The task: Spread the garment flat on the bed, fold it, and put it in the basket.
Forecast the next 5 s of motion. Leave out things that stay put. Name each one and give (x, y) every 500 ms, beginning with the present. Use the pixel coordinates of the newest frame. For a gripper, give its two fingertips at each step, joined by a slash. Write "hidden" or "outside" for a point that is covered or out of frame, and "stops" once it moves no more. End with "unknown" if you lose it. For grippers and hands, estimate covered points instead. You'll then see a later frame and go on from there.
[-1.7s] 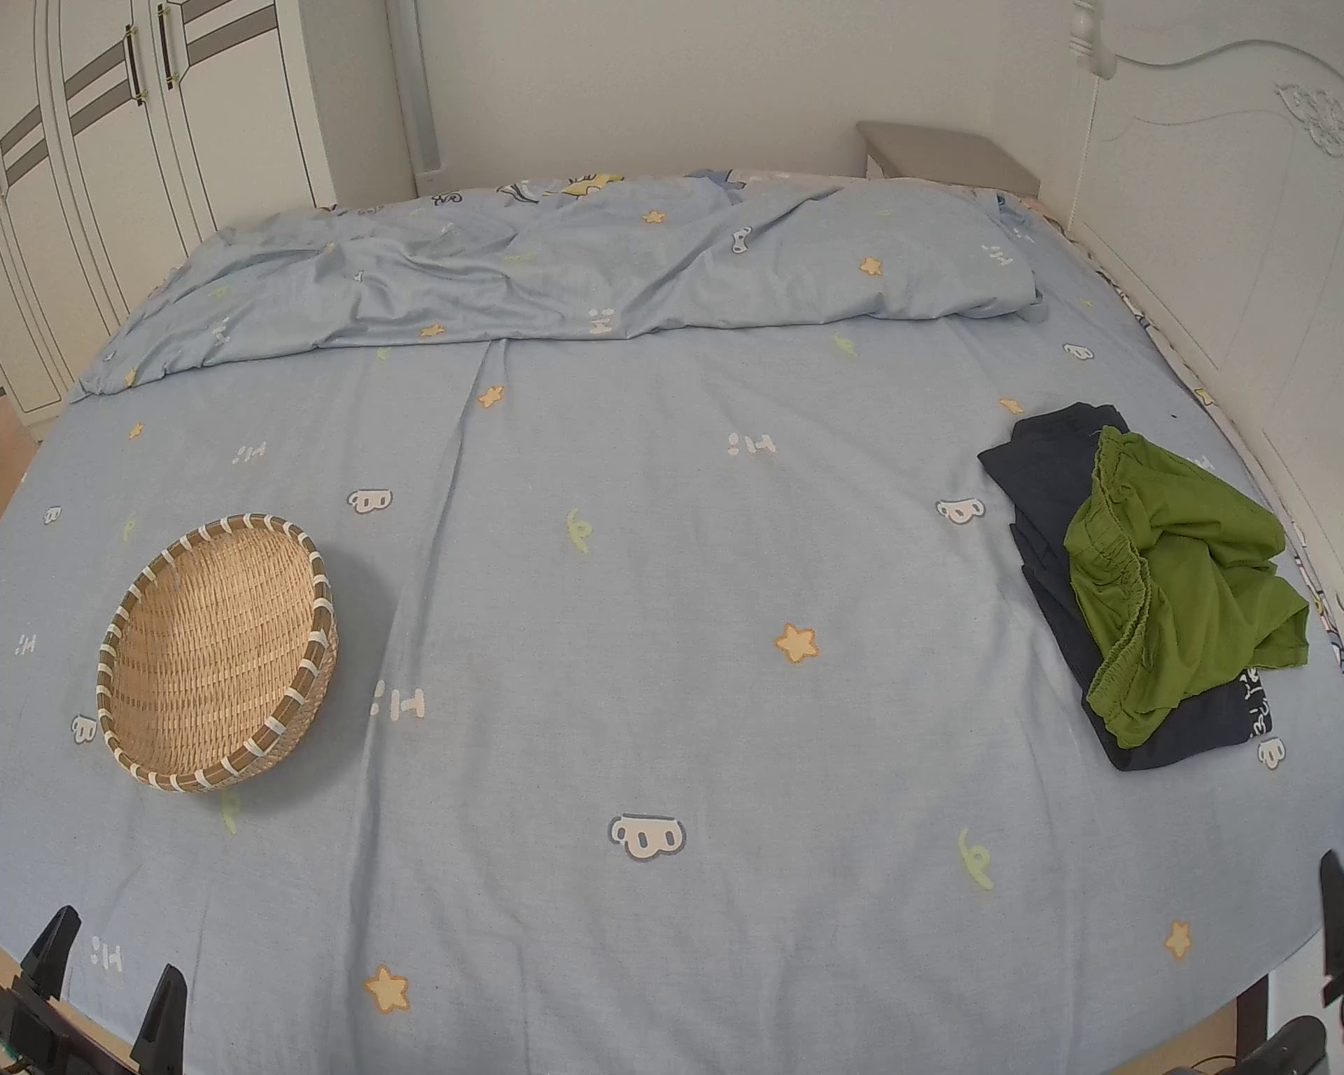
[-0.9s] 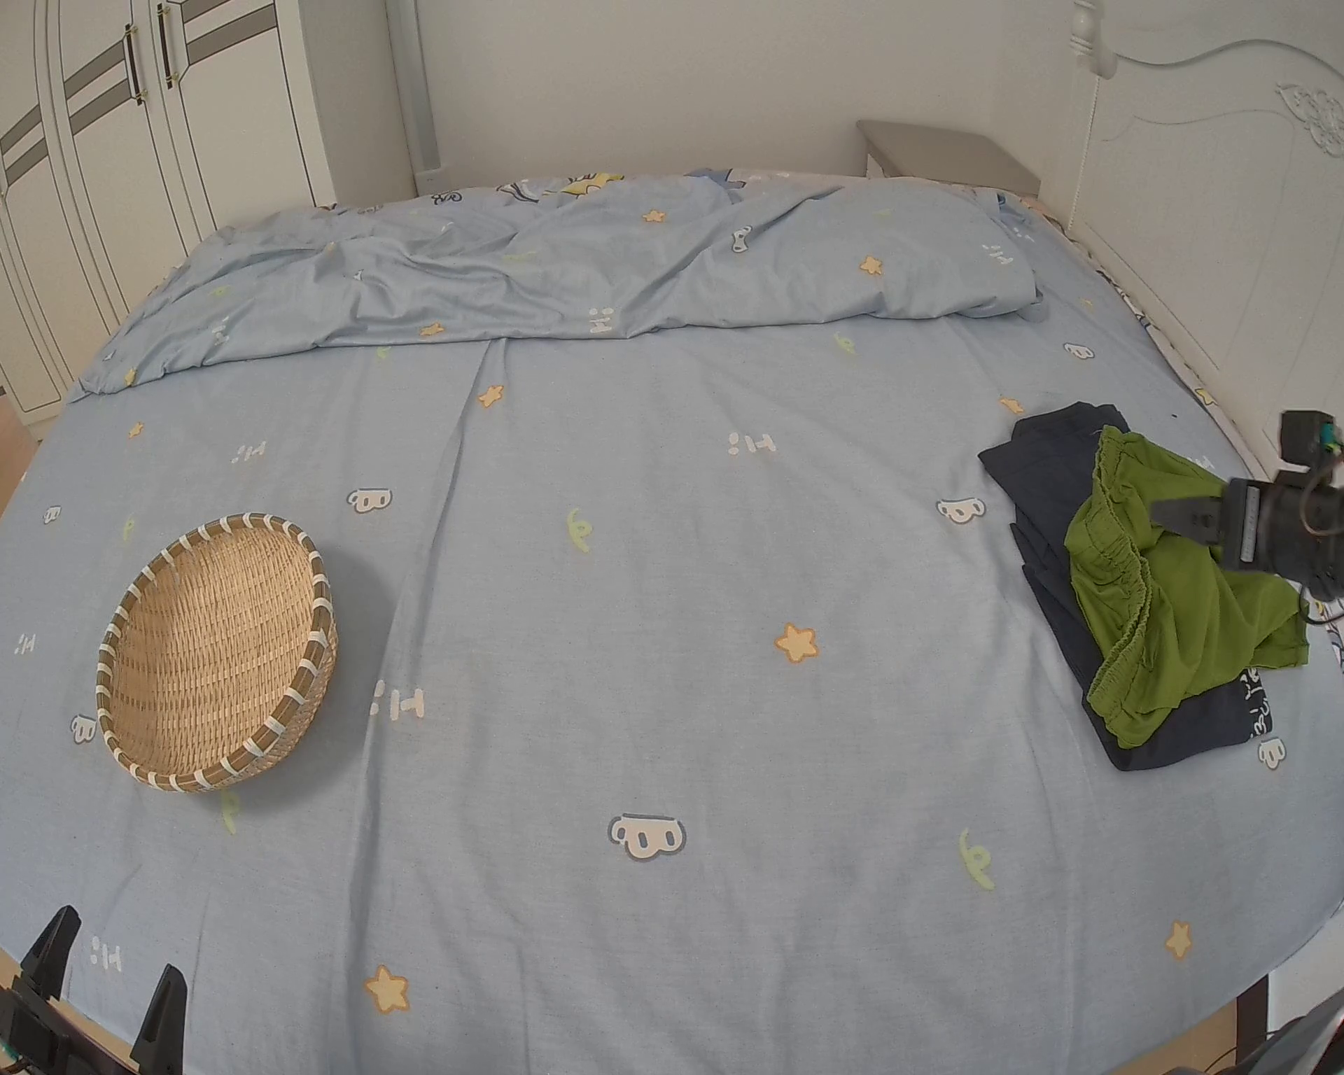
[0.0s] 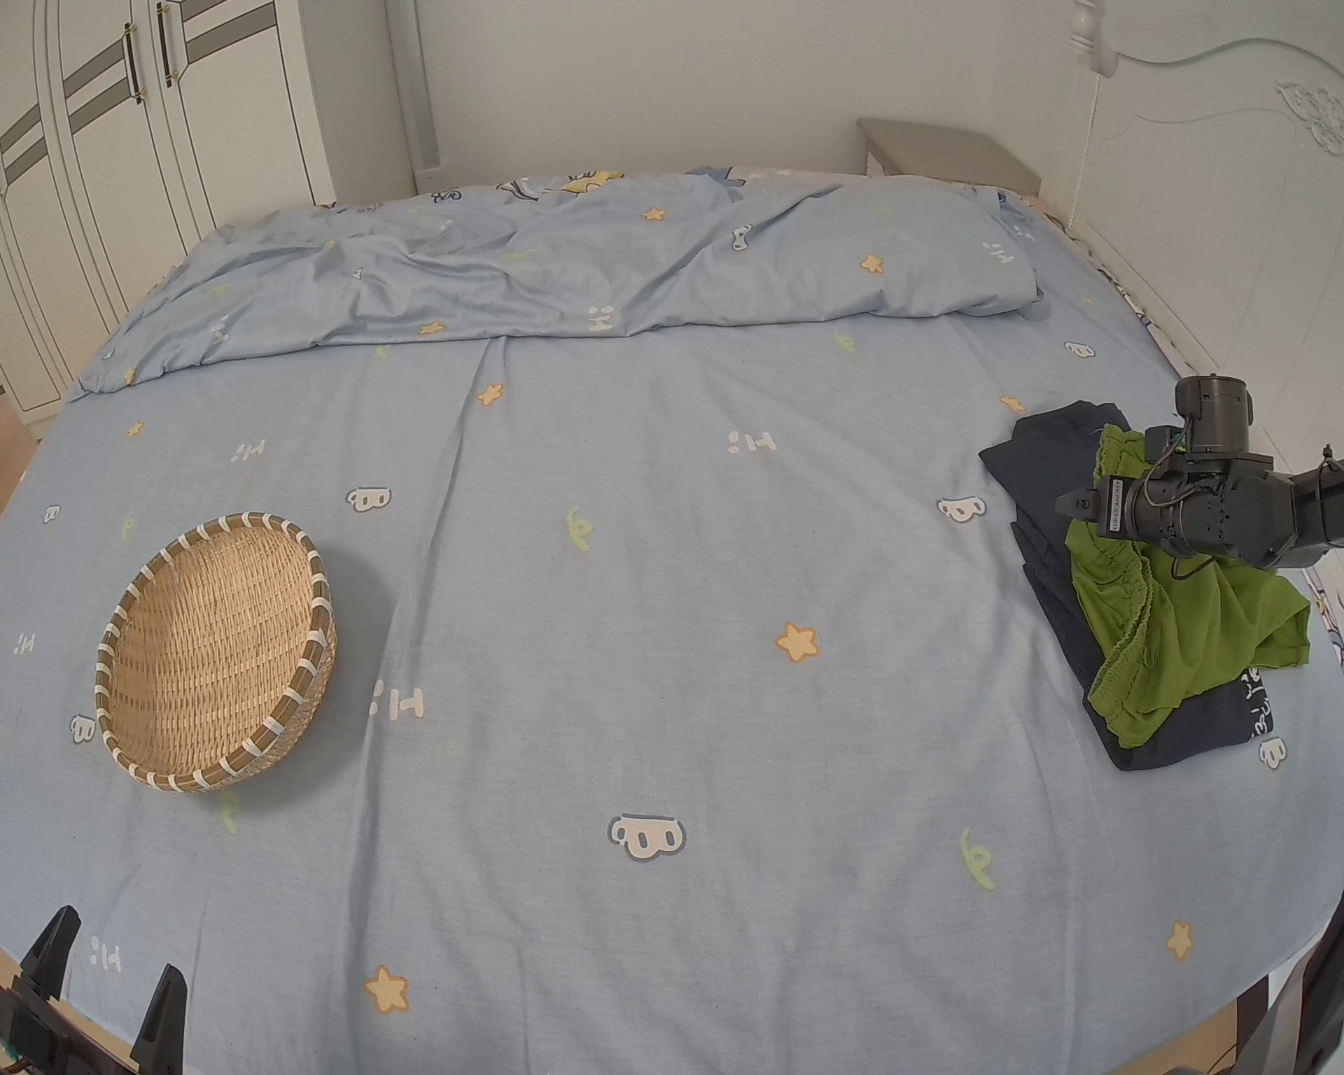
green shorts: (1176, 584) (1175, 585) (1174, 586) (1076, 582) (981, 604) (888, 631) (811, 656) (804, 668) (797, 681) stops
robot's left gripper: (69, 903)/(166, 963) (69, 903)/(166, 963) (69, 903)/(166, 963) (69, 903)/(166, 963) (69, 903)/(166, 963) (69, 902)/(167, 964) (67, 901)/(165, 962) (4, 828)/(81, 892) (180, 747)/(257, 774) (481, 814)/(580, 851) (533, 857)/(628, 895)
robot's right gripper: (1055, 509)/(1128, 515) (1081, 519)/(1089, 519) (1071, 490)/(1079, 493) (958, 425)/(969, 431) (737, 368)/(754, 376) (651, 404)/(667, 411) (541, 440)/(671, 487) (565, 447)/(710, 501) (775, 451)/(888, 511) (956, 488)/(1036, 537) (1018, 465)/(1088, 519)

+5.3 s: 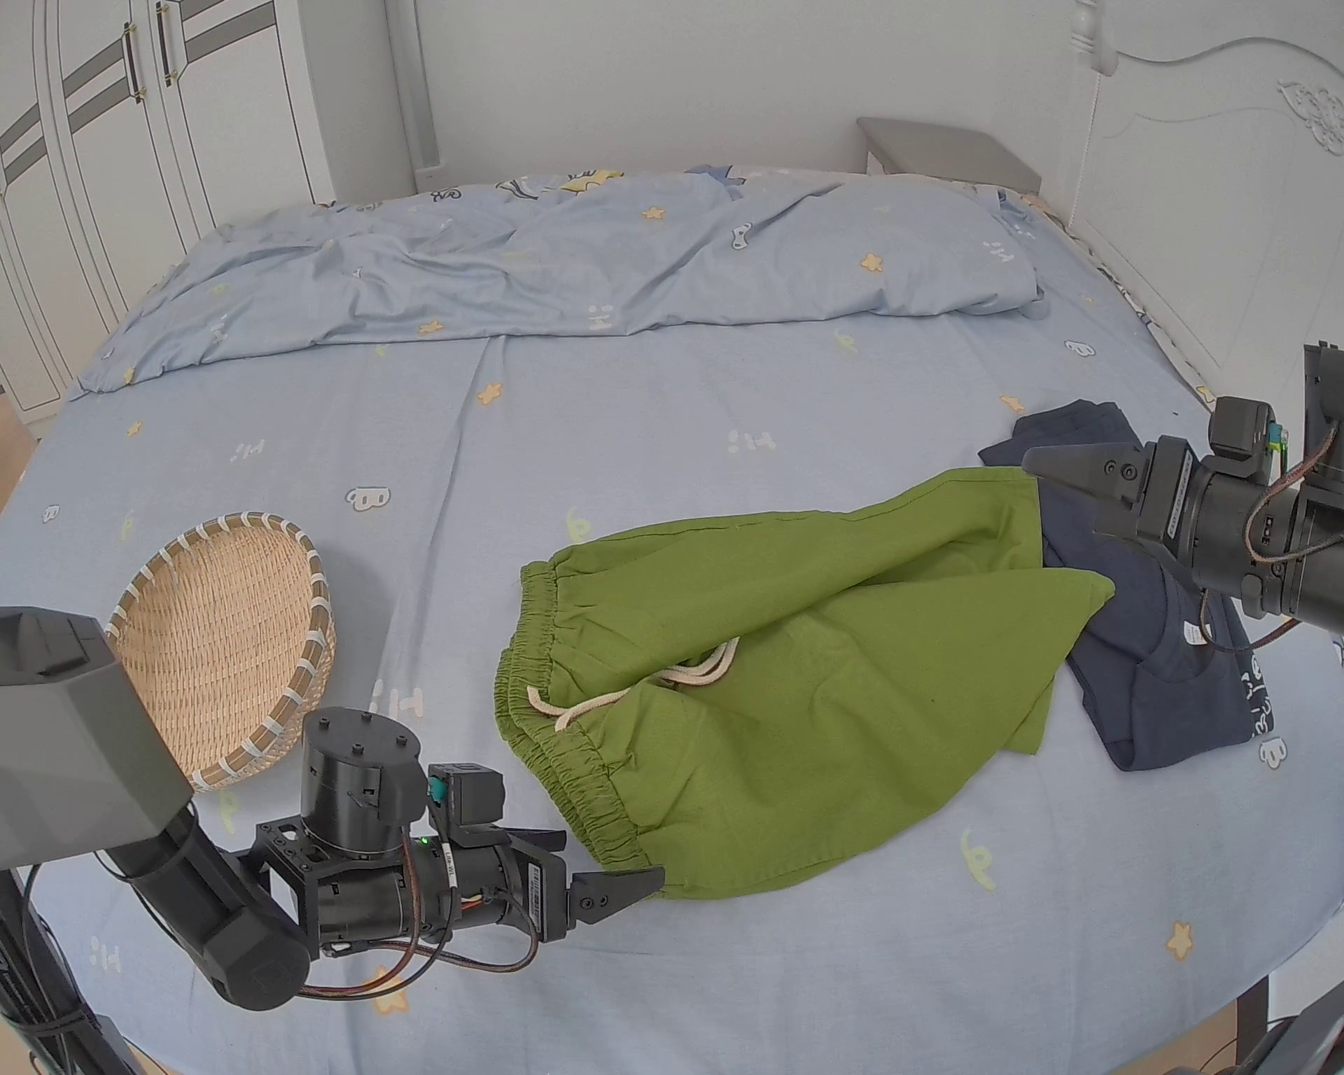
green shorts: (794, 687) (793, 688) (790, 690) (761, 716) (729, 739) (710, 747) (710, 747) (710, 747) (710, 747) (706, 760) (706, 794)
robot's left gripper: (559, 829)/(652, 865) (593, 824)/(661, 845) (616, 852)/(626, 855) (508, 899)/(517, 898) (386, 870)/(393, 868) (364, 870)/(371, 869) (368, 864)/(374, 863) (369, 859)/(376, 858) (370, 860)/(377, 859) (357, 890)/(364, 888) (323, 961)/(330, 961)
robot's right gripper: (1020, 465)/(1089, 519) (1016, 468)/(1086, 521) (1016, 470)/(1086, 523) (1014, 489)/(1086, 540) (1023, 611)/(1089, 649) (1033, 766)/(1084, 770) (1020, 832)/(1064, 823) (1002, 866)/(1044, 849) (1019, 862)/(1027, 859) (1032, 873)/(1035, 872) (1053, 952)/(1056, 950)

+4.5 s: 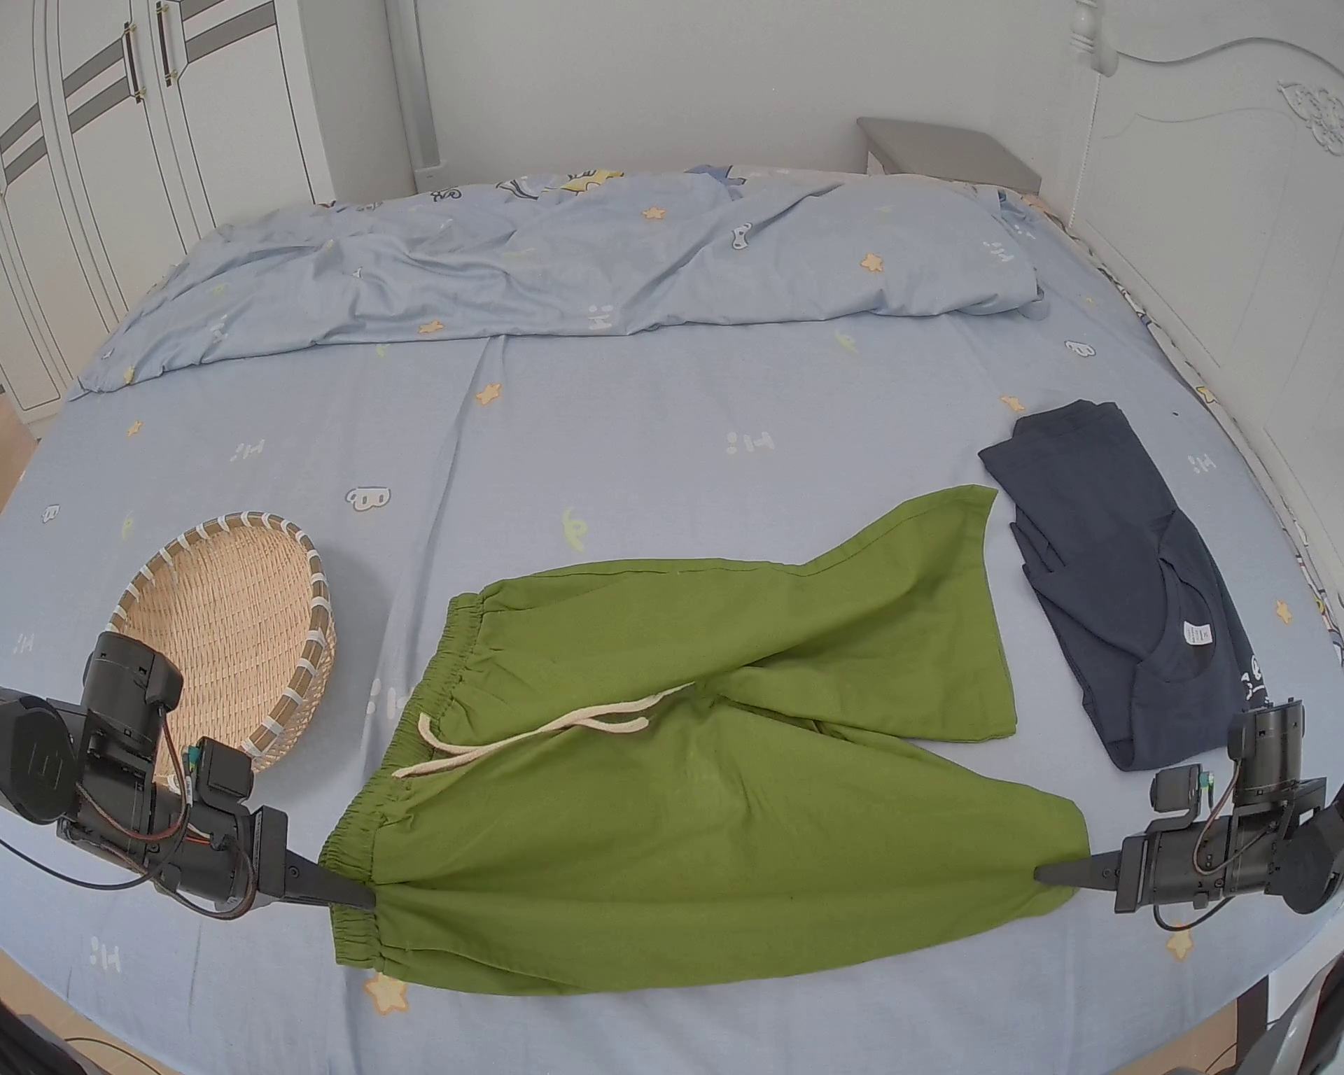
green shorts: (706, 760) (706, 794) (706, 827) stops
robot's left gripper: (357, 890)/(364, 888) (323, 961)/(330, 961) (339, 982)/(346, 982) (327, 985)/(369, 986) (290, 903)/(347, 890) (334, 676)/(396, 636) (391, 618)/(455, 571) (405, 651)/(468, 608) (400, 658)/(466, 617) (426, 659)/(451, 643) (424, 630)/(433, 624)
robot's right gripper: (1032, 873)/(1035, 872) (1053, 952)/(1056, 950) (1050, 999)/(1053, 997) (1023, 1017)/(1060, 998) (1042, 911)/(1083, 887) (1066, 601)/(1102, 591) (999, 421)/(1042, 430) (982, 442)/(1027, 451) (980, 445)/(1025, 454) (980, 445)/(1025, 454) (967, 461)/(1013, 470)

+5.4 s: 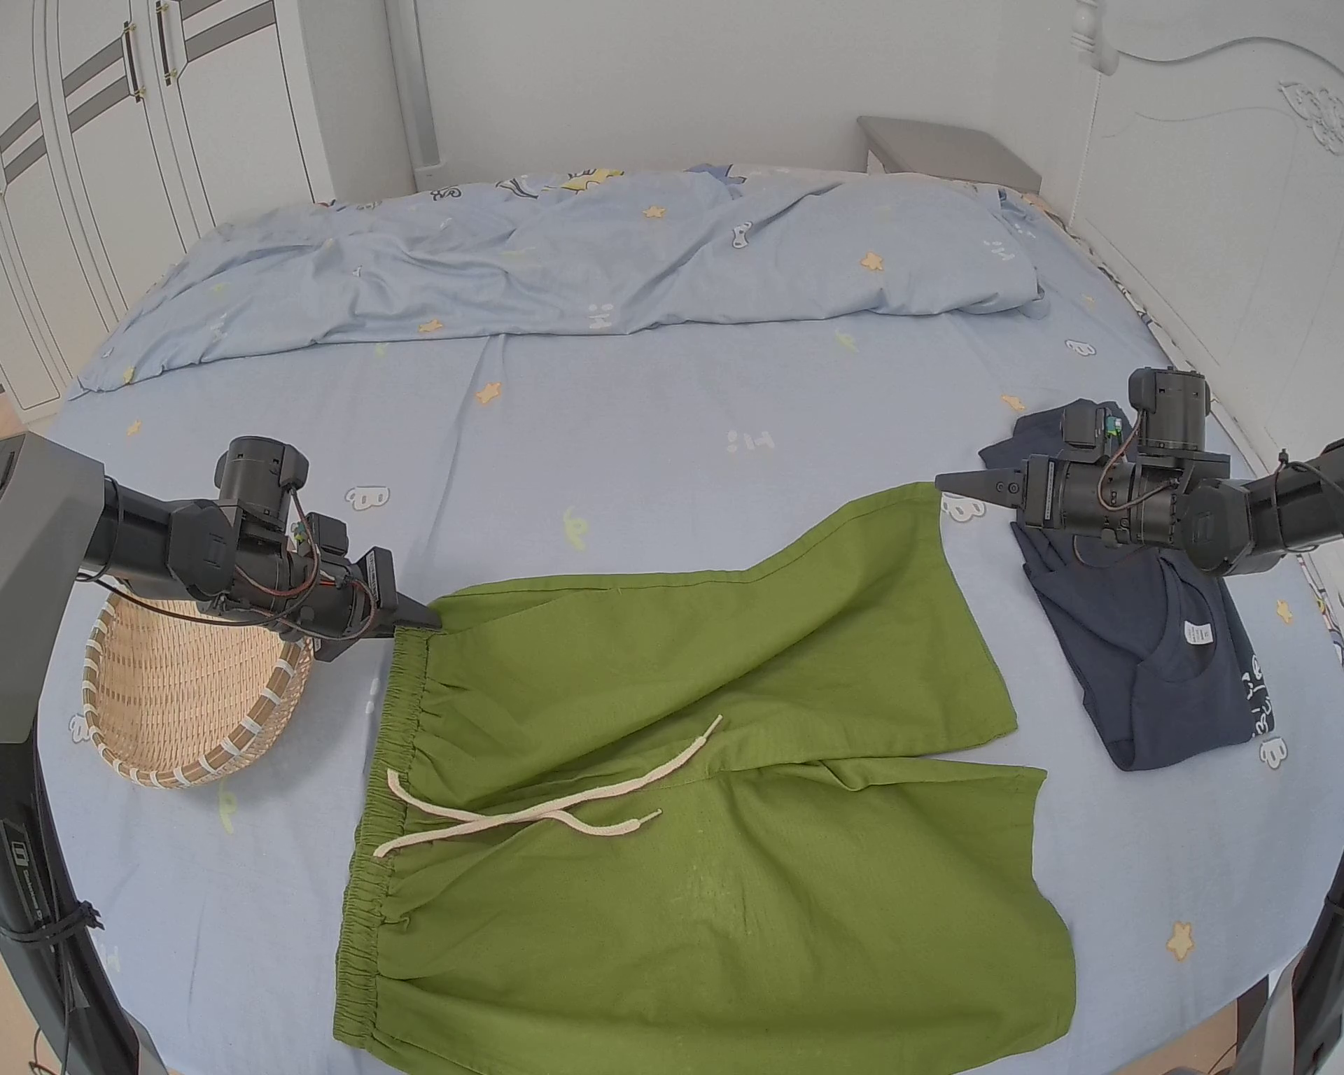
green shorts: (706, 815) (706, 815) (706, 815) (706, 815) (706, 814) (708, 800) (711, 771) (709, 763) (708, 774) stops
robot's left gripper: (422, 622)/(431, 616) (425, 624)/(434, 618) (425, 625)/(434, 620) (425, 626)/(434, 620) (426, 628)/(435, 622) (420, 603)/(429, 597) (409, 553)/(418, 547) (403, 543)/(412, 537) (385, 569)/(445, 526) (354, 615)/(422, 567) (306, 847)/(371, 809)
robot's right gripper: (933, 486)/(980, 490) (921, 488)/(959, 488) (903, 497)/(941, 495) (897, 504)/(935, 501) (912, 507)/(915, 506) (936, 487)/(938, 487) (949, 464)/(951, 464) (948, 453)/(950, 453) (925, 455)/(965, 461) (968, 474)/(1011, 490) (1037, 653)/(1080, 661)

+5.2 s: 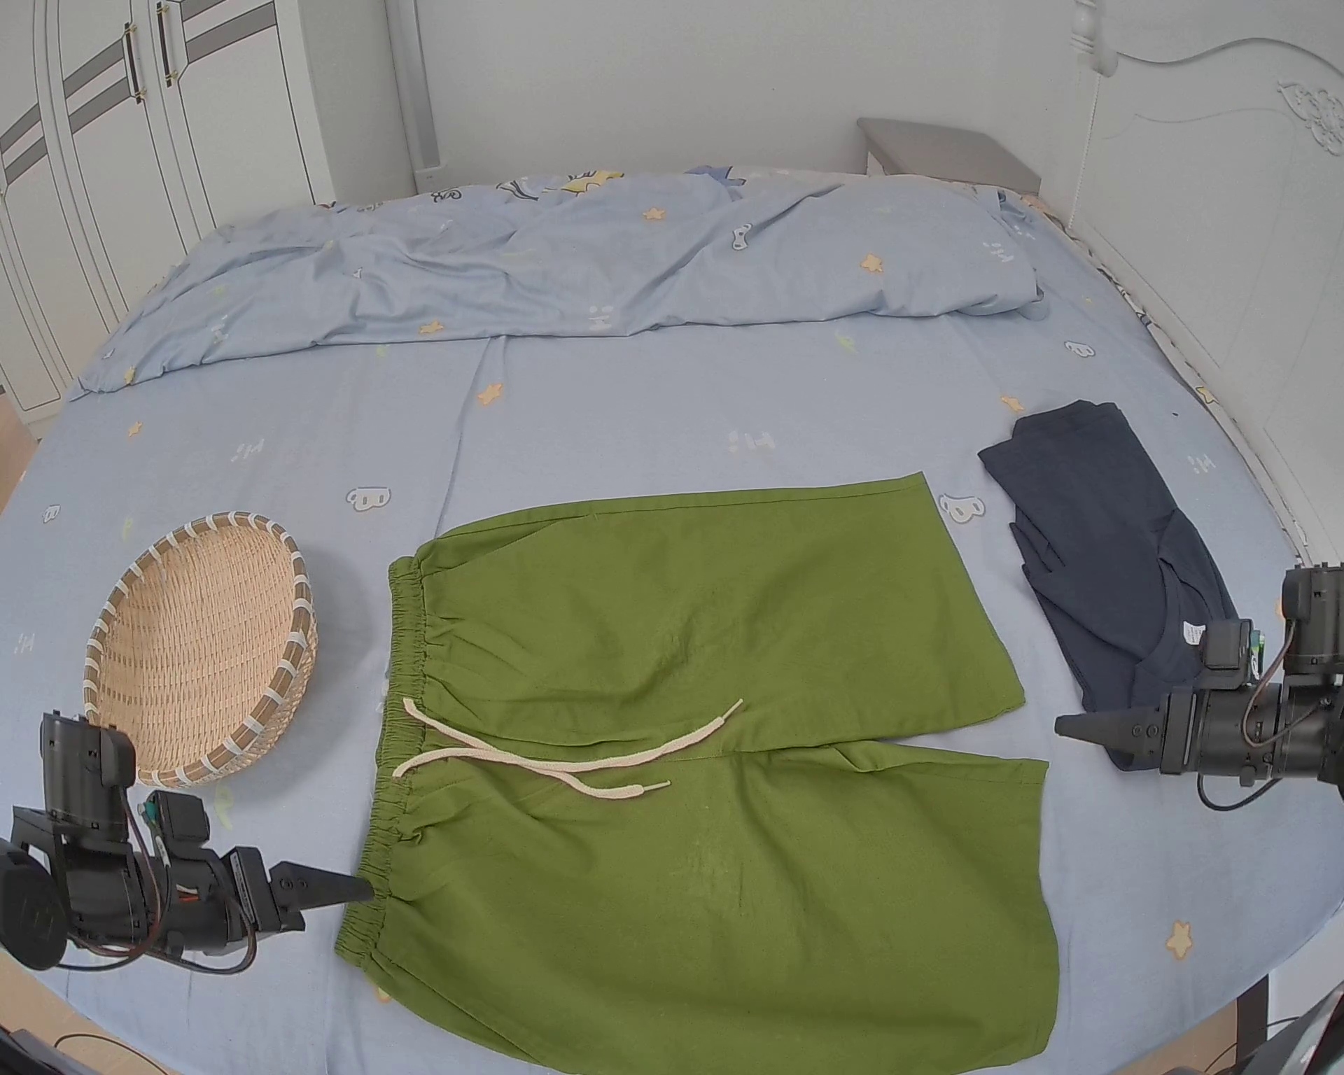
robot's left gripper: (297, 907)/(361, 877) (329, 971)/(388, 952) (345, 949)/(404, 930) (345, 943)/(390, 928) (349, 927)/(353, 925) (347, 927)/(351, 926) (349, 927)/(352, 925) (349, 929)/(353, 927) (349, 930)/(353, 928) (345, 930)/(349, 928) (354, 973)/(358, 971)
robot's right gripper: (1052, 725)/(1094, 721) (1049, 760)/(1090, 741) (1051, 757)/(1092, 737) (1051, 759)/(1092, 738) (1054, 849)/(1096, 820) (1028, 1049)/(1072, 1009) outside/(1042, 1038) outside/(1035, 1040) outside/(1016, 1042) (995, 1072)/(1000, 1069) (1018, 1064)/(1023, 1060)

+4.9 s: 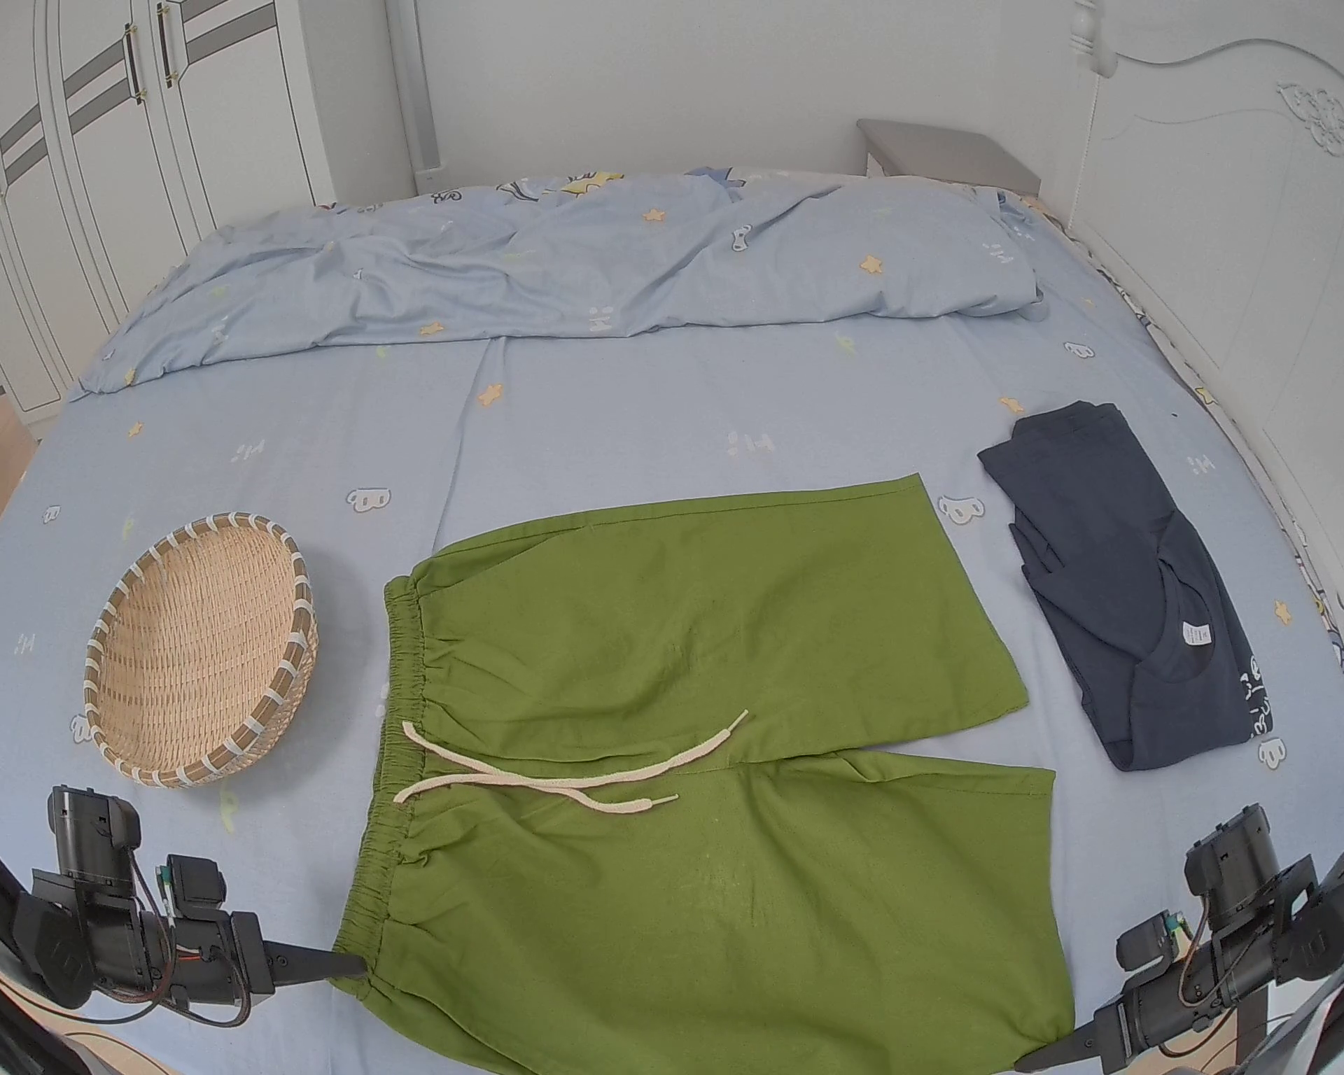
green shorts: (710, 787) (712, 789) (716, 682) (715, 663) (715, 645) (714, 626) (706, 631) (699, 637) stops
robot's left gripper: (352, 959)/(356, 957) (328, 933)/(331, 930) (303, 710)/(307, 703) (331, 593)/(335, 584) (346, 566)/(350, 557) (353, 571)/(357, 563) (351, 571)/(356, 563) (342, 605)/(381, 533) (389, 626)/(437, 548) (371, 696)/(418, 649) (359, 722)/(414, 697)
robot's right gripper: (1011, 1066)/(1016, 1063) (1054, 982)/(1059, 979) (1072, 667)/(1076, 668) (1016, 497)/(1021, 502) (990, 456)/(994, 460) (966, 446)/(970, 449) (949, 446)/(952, 448) (916, 477)/(938, 486) (909, 491)/(946, 507) (951, 498)/(986, 516) (988, 534)/(1018, 548)

